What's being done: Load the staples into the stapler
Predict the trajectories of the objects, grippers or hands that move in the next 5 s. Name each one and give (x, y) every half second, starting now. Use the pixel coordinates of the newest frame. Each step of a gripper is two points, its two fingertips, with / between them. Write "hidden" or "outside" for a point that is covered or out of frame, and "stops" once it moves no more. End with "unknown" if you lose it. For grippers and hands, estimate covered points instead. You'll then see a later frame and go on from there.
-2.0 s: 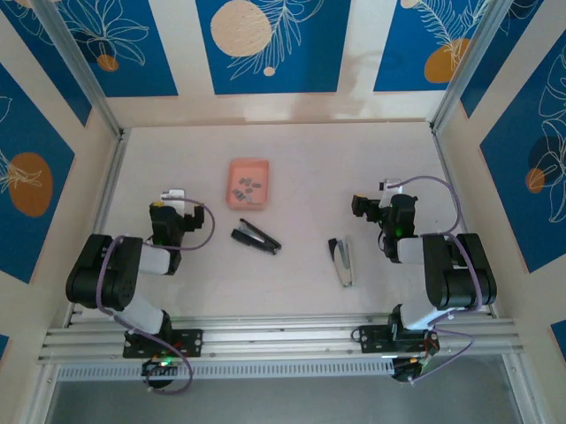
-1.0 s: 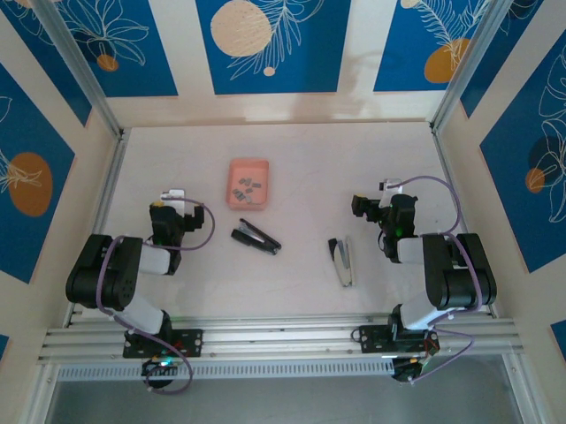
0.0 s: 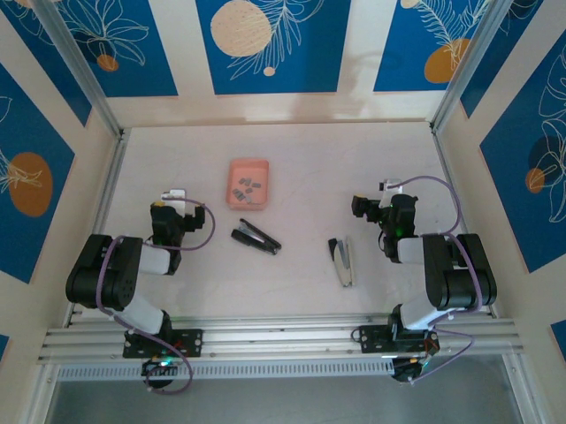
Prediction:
white stapler with black tip: (342, 261) (342, 261) (342, 261) (342, 261) (342, 261) (342, 261) (336, 254) (308, 219) (284, 202) (276, 198) (274, 198)
robot's left gripper: (165, 203)/(196, 203) (168, 193)/(196, 195) (179, 173)/(204, 176) (197, 191)/(217, 190) (203, 199)/(222, 197) (206, 199)/(223, 198) (208, 199)/(224, 198) (231, 173)/(244, 174) (256, 175)/(267, 179) (264, 181)/(274, 185) (267, 183)/(273, 185)
robot's right gripper: (360, 196)/(388, 196) (361, 189)/(389, 190) (347, 184)/(375, 189) (328, 242)/(358, 245) (333, 269)/(361, 269) (333, 269)/(354, 269) (335, 264)/(347, 264) (302, 220)/(312, 218) (274, 210)/(283, 206) (265, 206)/(273, 203) (263, 207)/(271, 203)

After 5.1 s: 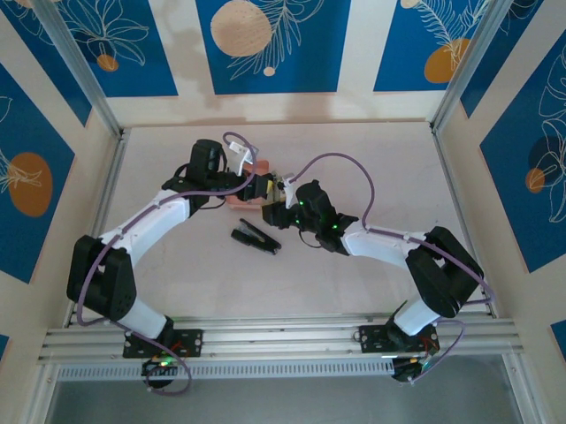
white stapler with black tip: (273, 198) (274, 201) (274, 204) (275, 207) (278, 206) (281, 206) (277, 204) (280, 203) (284, 202) (287, 204) (289, 204)
robot's left gripper: (268, 183)/(272, 185) (263, 191)/(268, 194) (270, 196)/(272, 202) (270, 196)/(272, 203) (269, 197)/(271, 203) (270, 190)/(272, 196) (271, 177)/(273, 184) (274, 176)/(275, 183) stops
robot's right gripper: (263, 207)/(271, 203) (276, 196)/(290, 192) (288, 195)/(301, 195) (283, 196)/(290, 197) (306, 203)/(311, 207) (314, 218)/(320, 224) (317, 208)/(329, 211) (292, 210)/(299, 192) (281, 211)/(282, 193) (281, 210)/(280, 198) (282, 207)/(282, 199)

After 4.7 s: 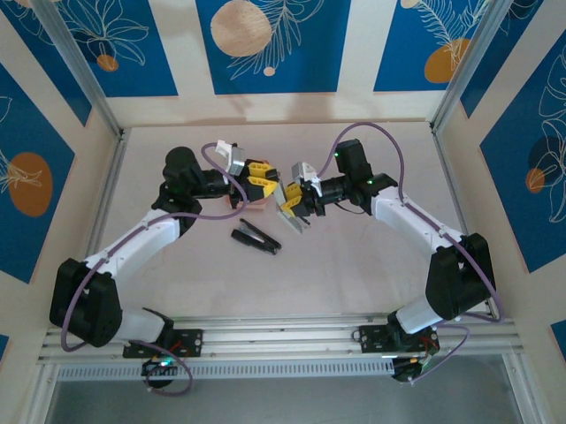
white stapler with black tip: (288, 204) (289, 204) (290, 205) (300, 207) (312, 209) (315, 208) (317, 207) (318, 206) (316, 206) (311, 208) (310, 208)
robot's left gripper: (276, 175)/(277, 183) (277, 174)/(277, 182) (277, 175)/(278, 183) (267, 162)/(275, 180) (229, 170)/(249, 180) (223, 181)/(243, 188) (220, 187)/(240, 193) stops
robot's right gripper: (281, 207)/(281, 200) (282, 209)/(281, 197) (278, 208)/(277, 198) (284, 200)/(286, 195) (311, 200)/(317, 200) (310, 196)/(315, 196) (313, 197)/(322, 197) (313, 198)/(322, 198) (313, 197)/(319, 198) (306, 199)/(313, 199) (301, 194)/(315, 193)

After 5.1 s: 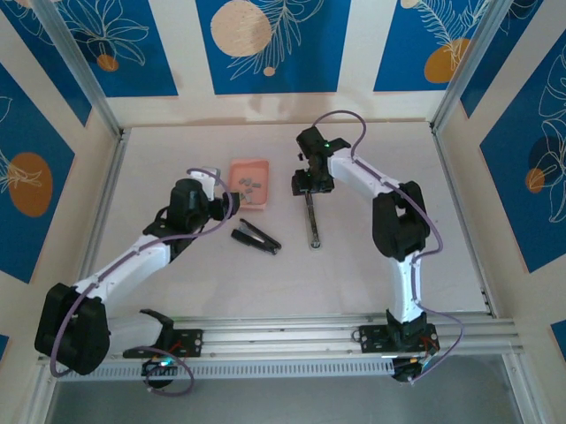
black stapler: (256, 237) (256, 237) (256, 237) (256, 234) (261, 237) (257, 220) (254, 203) (252, 203) stops
robot's left gripper: (214, 191)/(235, 194) (194, 210)/(212, 204) (195, 213)/(212, 205) (195, 213)/(212, 205) (198, 212)/(214, 205) (221, 194)/(233, 191) (232, 188)/(242, 188) (237, 185)/(245, 186) (239, 185)/(246, 186) stops
robot's right gripper: (299, 193)/(315, 191) (261, 233)/(277, 215) (257, 249)/(269, 229) (260, 248)/(267, 235) (265, 249)/(270, 241) (264, 224)/(272, 219) (249, 214)/(257, 210) (247, 216)/(255, 211) (245, 215)/(253, 210) stops

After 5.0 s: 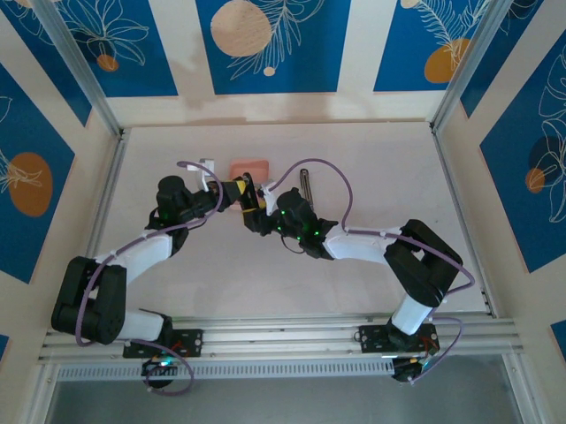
black stapler: (249, 201) (253, 203) (255, 206) (255, 212) (256, 213) (258, 214) (259, 215) (257, 200) (256, 192) stops
robot's left gripper: (241, 183)/(245, 184) (245, 185)/(249, 187) (251, 190)/(254, 195) (253, 194)/(255, 201) (255, 197)/(257, 204) (257, 202)/(260, 208) (257, 187)/(260, 193) (257, 162)/(260, 169) (256, 160)/(260, 167) (257, 158)/(260, 165) (258, 153)/(261, 160)
robot's right gripper: (244, 212)/(252, 208) (244, 208)/(258, 201) (272, 186)/(283, 187) (264, 193)/(271, 195) (268, 196)/(272, 198) (272, 204)/(276, 206) (289, 215)/(293, 218) (279, 227)/(284, 231) (274, 208)/(287, 203) (262, 213)/(273, 197) (254, 213)/(262, 201)

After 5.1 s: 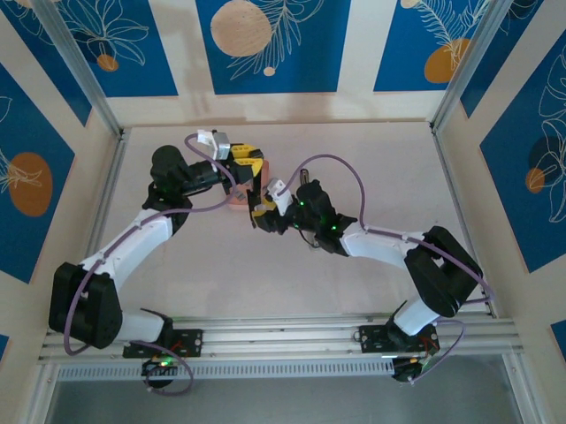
black stapler: (256, 192) (261, 187) (267, 186) (275, 191) (290, 198) (313, 203) (334, 208) stops
robot's left gripper: (259, 153)/(262, 160) (259, 152)/(262, 159) (263, 153)/(265, 161) (270, 157)/(271, 165) (263, 149)/(270, 165) (248, 160)/(261, 171) (243, 170)/(257, 179) (244, 182)/(258, 189) (246, 183)/(260, 189) (254, 185)/(268, 189) (252, 199)/(266, 204)
robot's right gripper: (253, 213)/(262, 202) (272, 204)/(281, 191) (270, 194)/(275, 176) (263, 195)/(264, 185) (286, 190)/(288, 186) (333, 191)/(339, 191) (332, 197)/(338, 197) (328, 196)/(333, 196) (323, 196)/(336, 195) (312, 198)/(325, 200) (301, 203)/(315, 205)

